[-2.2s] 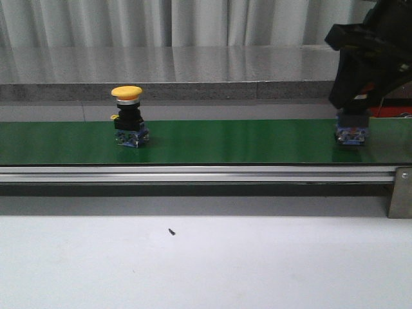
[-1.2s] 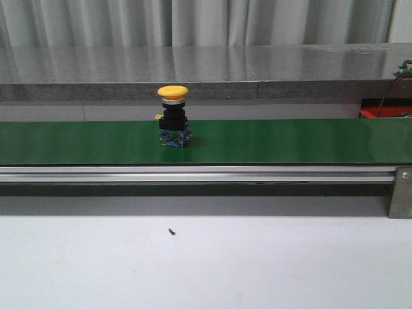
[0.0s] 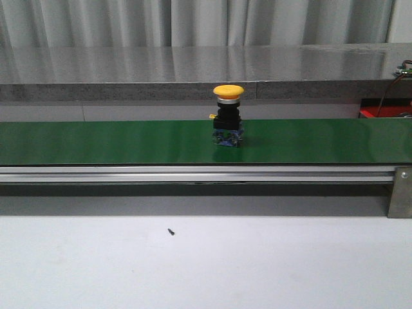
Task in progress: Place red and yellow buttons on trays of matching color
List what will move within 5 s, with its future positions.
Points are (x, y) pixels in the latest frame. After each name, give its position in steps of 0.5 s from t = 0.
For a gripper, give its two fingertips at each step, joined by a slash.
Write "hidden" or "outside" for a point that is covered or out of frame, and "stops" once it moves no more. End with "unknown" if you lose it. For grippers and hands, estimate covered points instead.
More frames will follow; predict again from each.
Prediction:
yellow push button: (228, 116) (252, 116) (274, 116) (300, 115) (323, 115) (347, 115) (370, 115) hidden hidden hidden hidden
robot's right gripper: outside outside outside (365, 15)/(400, 17) (358, 72)/(395, 75) (340, 73)/(376, 74) (348, 110)/(371, 109) (390, 102)/(411, 102) outside outside outside

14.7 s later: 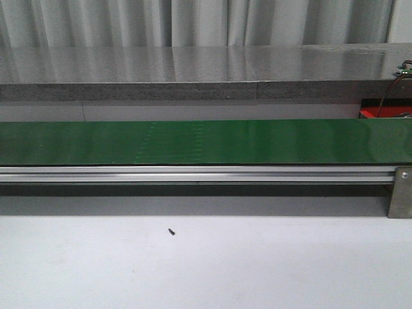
yellow push button: hidden hidden (3, 118) (20, 117) (38, 117) (62, 116) (85, 116) (107, 116) (129, 116) (151, 115) (175, 115)

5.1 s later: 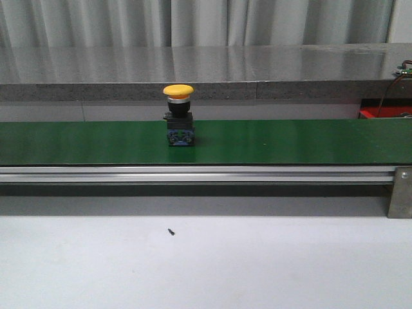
yellow push button: (180, 115) (202, 115) (223, 115) (244, 115) (265, 115) (290, 115) (314, 114) (352, 109) hidden hidden hidden
yellow push button: hidden hidden hidden (4, 119) (17, 118) (38, 118) (61, 118) (84, 118) (105, 118) (126, 118) (147, 117)
robot's right gripper: outside outside outside outside outside (337, 61)/(376, 68) (302, 90)/(336, 91) (324, 113)/(345, 112) outside outside outside

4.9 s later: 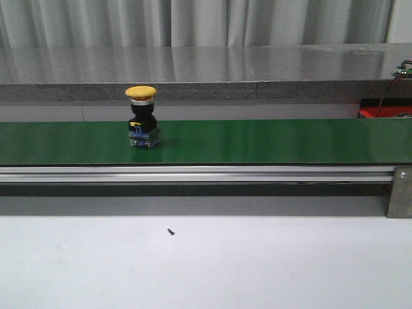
yellow push button: (143, 117) (164, 117) (184, 117) (204, 117) (226, 117) (249, 116) (272, 116) hidden hidden hidden hidden
robot's right gripper: outside outside outside outside (353, 49)/(381, 53) (282, 103)/(310, 100) (268, 100)/(297, 96) (273, 109)/(290, 106) (326, 96)/(345, 94) outside outside

